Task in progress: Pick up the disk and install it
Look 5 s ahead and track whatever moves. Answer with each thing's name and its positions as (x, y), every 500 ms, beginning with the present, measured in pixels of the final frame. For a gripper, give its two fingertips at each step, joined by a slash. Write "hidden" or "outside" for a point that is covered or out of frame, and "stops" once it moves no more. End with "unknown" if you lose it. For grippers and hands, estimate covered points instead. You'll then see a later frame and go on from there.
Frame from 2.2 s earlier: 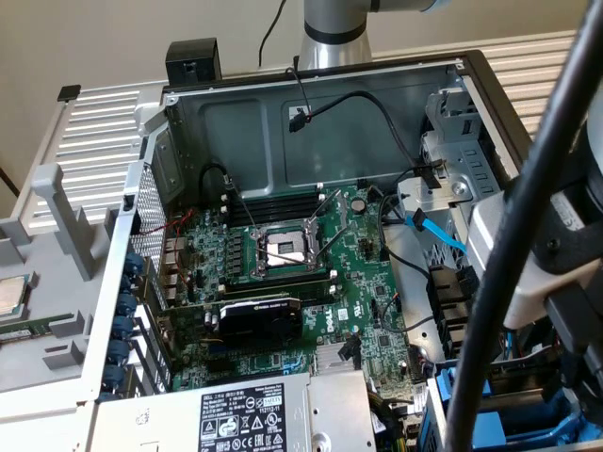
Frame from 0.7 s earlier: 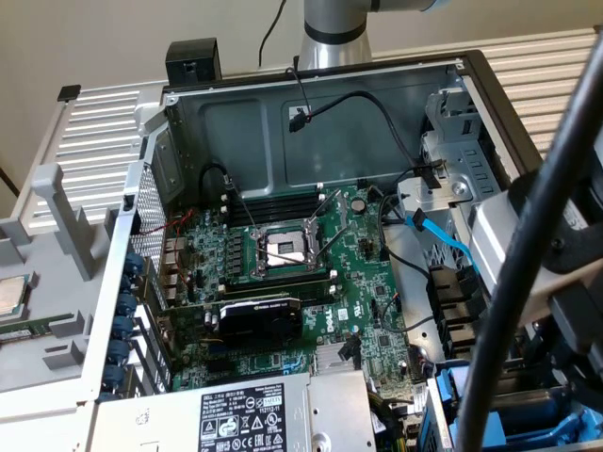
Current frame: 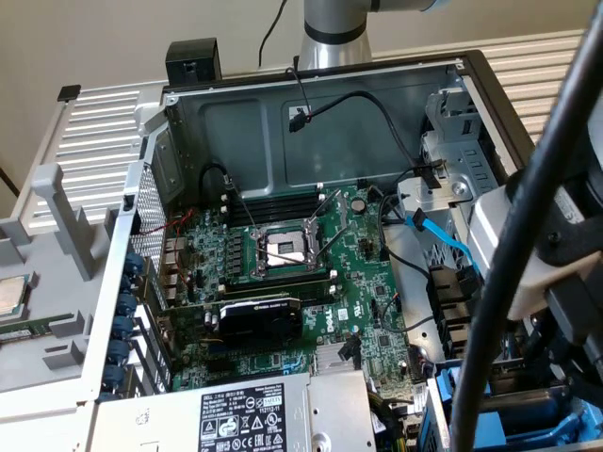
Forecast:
blue SATA cable: (474, 265) (472, 258) (470, 254) stops
black two-finger gripper: (518, 368)/(525, 389) (514, 352)/(520, 373) (510, 341)/(517, 362) (508, 337)/(515, 358) stops

